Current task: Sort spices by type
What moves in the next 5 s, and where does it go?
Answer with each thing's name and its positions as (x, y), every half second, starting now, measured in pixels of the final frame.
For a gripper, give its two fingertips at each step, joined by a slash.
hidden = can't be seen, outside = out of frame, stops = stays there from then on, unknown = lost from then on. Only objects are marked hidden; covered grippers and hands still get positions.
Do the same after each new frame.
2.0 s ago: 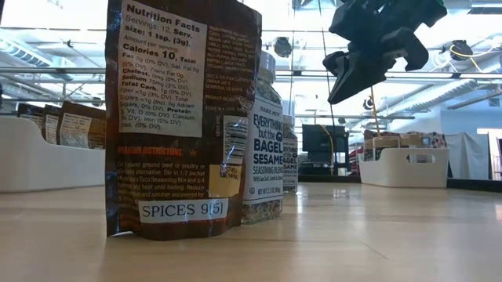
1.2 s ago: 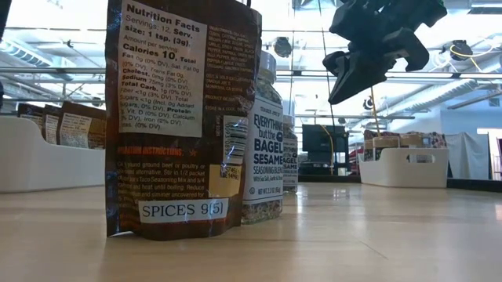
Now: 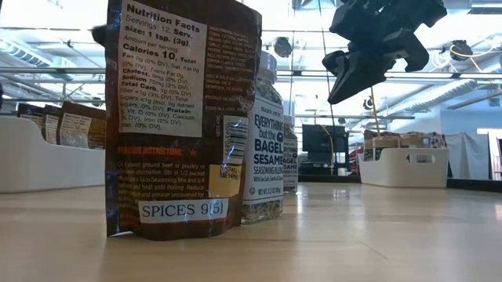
brown seasoning pouch: hidden hidden (84, 63) (54, 86) (24, 116) (9, 137) (8, 142) stops
robot's left gripper: (181, 87)/(182, 87) (117, 51)/(117, 51) (83, 45)/(83, 45) (33, 65)/(34, 65) (18, 86)/(19, 86) outside outside outside/(2, 119) (2, 97)/(29, 101) (83, 66)/(107, 57) outside

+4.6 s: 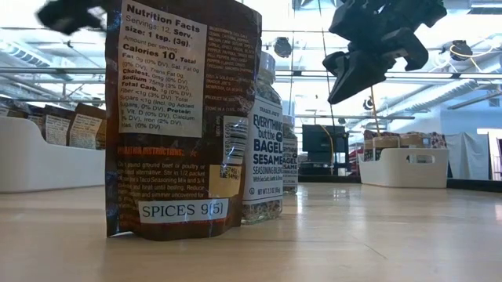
brown seasoning pouch labelled SPICES 9(5): (180, 114) (180, 114) (180, 114) (180, 114) (180, 114) (180, 114) (180, 114) (178, 114) (170, 99) (139, 5) (112, 14)
robot's left gripper: (125, 49)/(146, 33) outside outside outside outside outside (200, 74)/(223, 44) (207, 84)/(213, 77) (208, 62)/(209, 61) outside (128, 6)/(128, 6)
robot's right gripper: (332, 101)/(332, 101) (333, 102)/(333, 102) (340, 107)/(340, 107) (355, 82)/(355, 82) (380, 1)/(380, 1) outside outside outside outside stops

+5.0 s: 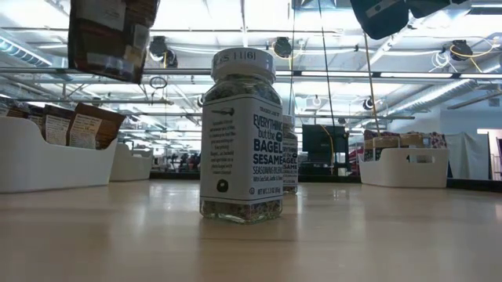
brown seasoning pouch labelled SPICES 9(5): (112, 14) (81, 50) (51, 85) (30, 114) (16, 135) (11, 143) stops
robot's left gripper: (128, 6)/(128, 6) (128, 13)/(128, 13) (67, 64)/(67, 64) (33, 98)/(33, 98) (29, 123)/(30, 123) (26, 130)/(27, 130) (6, 129)/(26, 133) (9, 100)/(36, 104) (69, 62)/(94, 53) outside outside
robot's right gripper: outside outside outside outside outside outside outside outside outside (450, 13)/(450, 13) outside

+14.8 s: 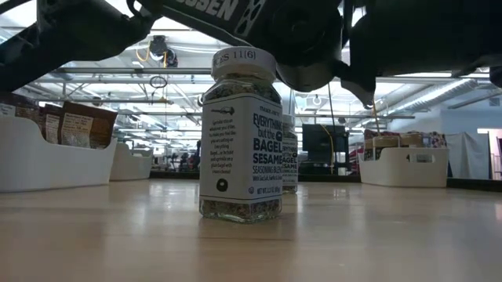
bagel sesame seasoning jar: (242, 137) (233, 137) stops
robot's left gripper: outside outside outside outside outside outside outside outside outside (331, 28)/(331, 28) (270, 6)/(270, 6)

